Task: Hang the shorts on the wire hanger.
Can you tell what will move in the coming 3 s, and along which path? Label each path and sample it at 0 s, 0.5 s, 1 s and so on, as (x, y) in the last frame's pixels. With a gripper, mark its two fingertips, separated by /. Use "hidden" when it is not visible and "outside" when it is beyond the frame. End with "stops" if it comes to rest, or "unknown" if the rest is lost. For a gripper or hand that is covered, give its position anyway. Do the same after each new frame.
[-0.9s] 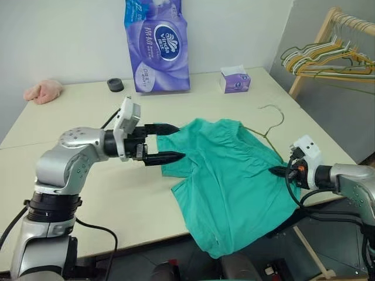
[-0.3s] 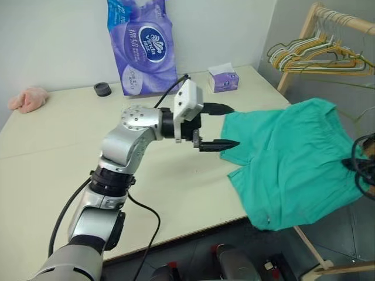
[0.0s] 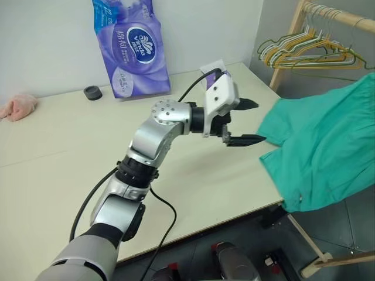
teal shorts: (333, 148) (343, 148) (348, 151) (350, 157) (349, 163) (347, 167) (359, 193)
left gripper: (259, 105)/(267, 138) (274, 94)/(284, 129) (286, 91)/(295, 127) (294, 92)/(302, 130) (297, 96)/(302, 134) (201, 115)/(219, 134) (97, 158)/(133, 157)

